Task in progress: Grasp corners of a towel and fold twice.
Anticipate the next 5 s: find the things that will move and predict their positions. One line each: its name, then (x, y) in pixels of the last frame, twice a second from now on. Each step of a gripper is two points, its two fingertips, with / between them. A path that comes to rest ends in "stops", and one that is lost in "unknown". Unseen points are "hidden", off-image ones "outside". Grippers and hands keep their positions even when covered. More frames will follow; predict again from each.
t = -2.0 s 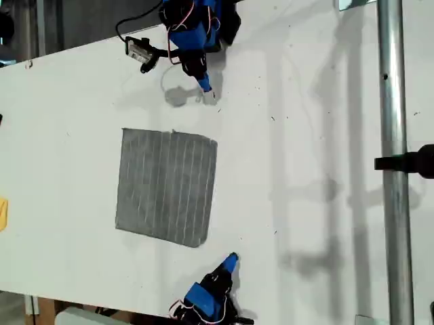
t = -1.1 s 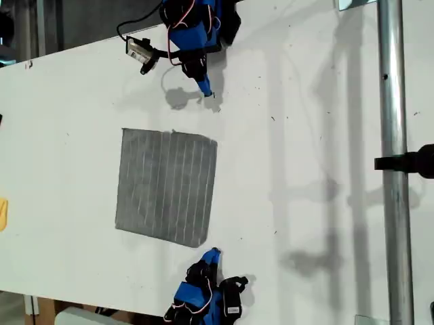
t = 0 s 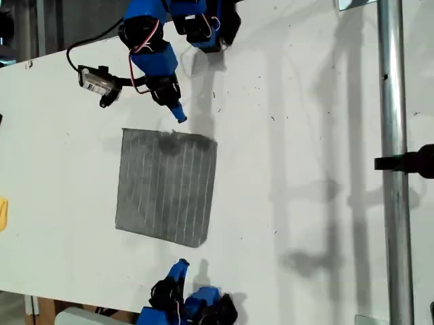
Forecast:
robot's left gripper: (186, 259)/(186, 258) (172, 255)/(172, 255) (164, 252)/(164, 252) (164, 252)/(164, 251) (168, 252)/(168, 252) (171, 254)/(171, 253) (171, 252)/(171, 252) (175, 248)/(178, 231) (189, 241)/(193, 224) (195, 240)/(198, 230) (193, 239)/(193, 238)
robot's right gripper: (180, 120)/(180, 120) (178, 137)/(178, 137) (175, 141)/(175, 141) (181, 141)/(172, 128) (194, 142)/(182, 131) (198, 139)/(192, 133) (199, 141)/(198, 141) (200, 142)/(200, 141) stops

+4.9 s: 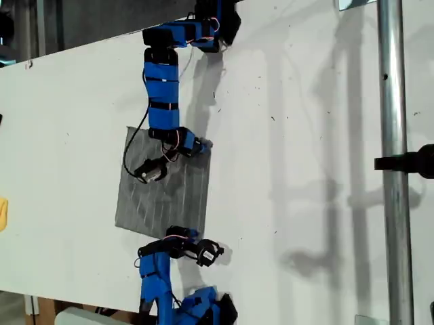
gray striped towel: (164, 183) (191, 181) (200, 178) (184, 176) (175, 175) (178, 176) stops
robot's left gripper: (194, 239)/(194, 238) (209, 237)/(209, 236) (215, 230)/(215, 229) (161, 215)/(161, 214) (169, 219)/(169, 218) (178, 225)/(180, 217) (174, 245)/(176, 229) (203, 254)/(202, 248) (229, 254)/(230, 252) stops
robot's right gripper: (203, 142)/(203, 142) (220, 137)/(220, 137) (222, 136)/(221, 136) (160, 126)/(159, 126) (181, 128)/(181, 128) (191, 131)/(191, 130) (180, 117)/(173, 99) (201, 74)/(203, 50) (199, 84)/(205, 56) (190, 107)/(195, 81) (182, 128)/(184, 111)

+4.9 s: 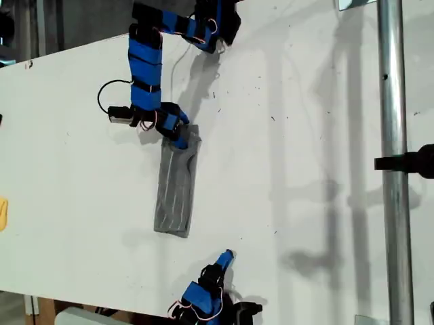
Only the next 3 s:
gray striped towel: (177, 180) (176, 166) (188, 137) (193, 127) (190, 135) stops
robot's right gripper: (183, 126)/(186, 107) (180, 124)/(180, 124) (185, 70)/(185, 69) (182, 123)/(182, 122) (143, 150)/(146, 139) (182, 91)/(182, 91) (198, 87)/(199, 86)

